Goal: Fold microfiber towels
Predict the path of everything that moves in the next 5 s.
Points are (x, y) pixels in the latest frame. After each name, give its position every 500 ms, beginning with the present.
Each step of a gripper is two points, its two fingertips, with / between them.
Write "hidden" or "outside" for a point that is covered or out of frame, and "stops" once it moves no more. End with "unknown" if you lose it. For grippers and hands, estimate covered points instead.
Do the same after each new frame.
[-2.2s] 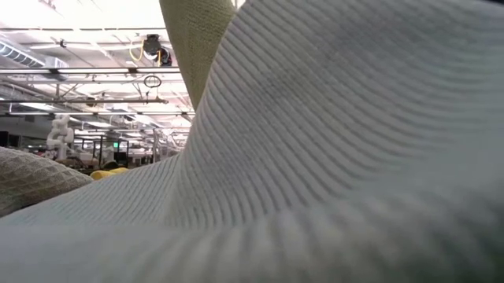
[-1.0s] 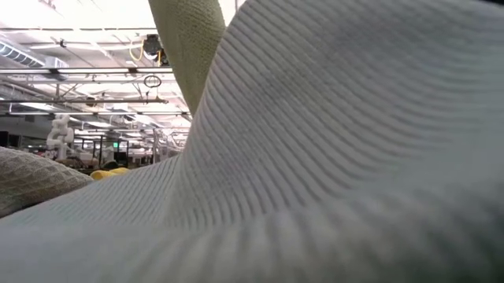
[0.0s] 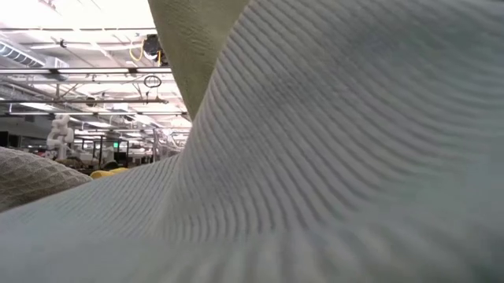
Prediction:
green microfiber towel: (230, 71) (244, 66) (258, 61) (259, 61) (250, 70) (240, 94) (230, 106) (220, 102) (220, 102) (233, 90) (246, 77)
robot's left gripper: outside outside outside outside outside outside (216, 45)/(217, 44) (201, 43)/(201, 42) (198, 46)/(198, 46) (195, 50)/(195, 49) (209, 39)/(209, 38)
robot's right gripper: (359, 95)/(357, 97) (419, 12)/(418, 13) (499, 38)/(498, 40) (499, 61)/(491, 69) outside/(498, 81) outside/(479, 108) outside outside outside outside outside

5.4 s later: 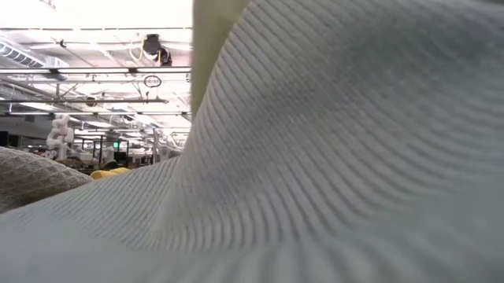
green microfiber towel: (256, 67) (295, 63) hidden hidden hidden hidden hidden hidden (311, 63) (302, 64) (300, 67)
robot's right gripper: outside outside outside outside outside outside outside outside outside (431, 14)/(431, 15) (496, 7)/(496, 8)

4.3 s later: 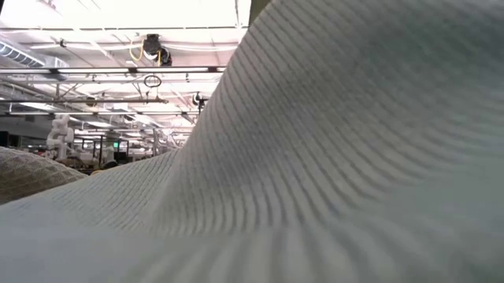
green microfiber towel: (307, 63) (295, 67) (307, 67) (314, 67) (307, 67) (288, 67) (280, 67) (273, 73) (262, 109) hidden hidden
robot's left gripper: outside outside outside outside outside outside outside outside (224, 31)/(224, 30) (230, 79)/(231, 79) (236, 105)/(236, 105)
robot's right gripper: outside (461, 18)/(461, 19) outside outside outside outside outside outside outside (441, 140)/(441, 140) (413, 158)/(413, 158)

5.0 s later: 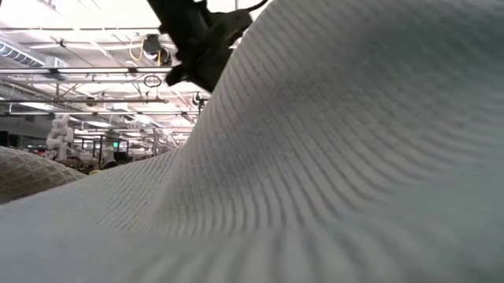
robot's left gripper: (236, 105)/(236, 105) (238, 109)/(238, 109) (232, 127)/(241, 125) (205, 78)/(219, 68) (202, 75)/(221, 57) (190, 116)/(218, 100) (213, 108)/(235, 89) (217, 124)/(231, 113) (222, 153)/(234, 149) (219, 161)/(230, 158) (224, 160)/(230, 158)
robot's right gripper: (413, 158)/(413, 158) (407, 163)/(407, 163) (400, 159)/(408, 163) (401, 129)/(411, 143) (399, 73)/(409, 94) (402, 51)/(409, 76) (438, 58)/(436, 84) (440, 67)/(436, 92) (417, 84)/(420, 104) (411, 85)/(414, 105) (411, 85)/(414, 104)

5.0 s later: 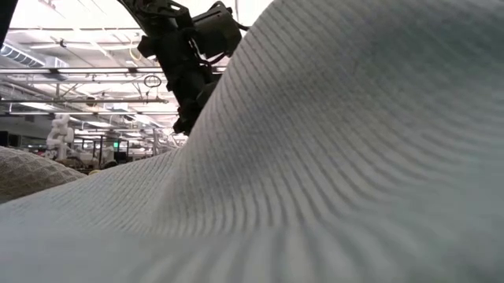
robot's left gripper: (224, 160)/(230, 158) (243, 147)/(244, 146) (274, 85)/(274, 84) (281, 69)/(281, 69) (278, 73)/(279, 72) (266, 83)/(280, 67) (243, 117)/(264, 94) (236, 143)/(249, 127) (249, 121)/(270, 91) (277, 133)/(296, 108) (295, 74)/(298, 69)
robot's right gripper: (411, 85)/(414, 104) (387, 68)/(387, 89) (315, 54)/(309, 78) (274, 70)/(266, 93) (274, 82)/(270, 92) (275, 92)/(275, 93) (296, 78)/(296, 78) (299, 65)/(299, 65) (314, 37)/(314, 37) (320, 34)/(320, 34) (331, 31)/(331, 31)

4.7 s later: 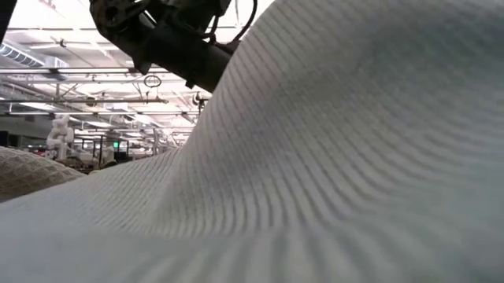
robot's left gripper: (286, 122)/(300, 102) (293, 21)/(294, 19) outside (286, 70)/(287, 69) (301, 87)/(302, 86) (313, 125)/(314, 125) (319, 142)/(320, 142) (319, 142)/(319, 142) (319, 142)/(320, 141) (325, 122)/(326, 121) (299, 111)/(304, 105)
robot's right gripper: (320, 34)/(320, 34) (340, 15)/(340, 15) outside (344, 85)/(344, 85) (352, 108)/(352, 108) (369, 142)/(369, 143) (371, 141)/(371, 150) (365, 127)/(362, 140) (363, 119)/(358, 130) (352, 113)/(352, 114) (357, 97)/(357, 98)

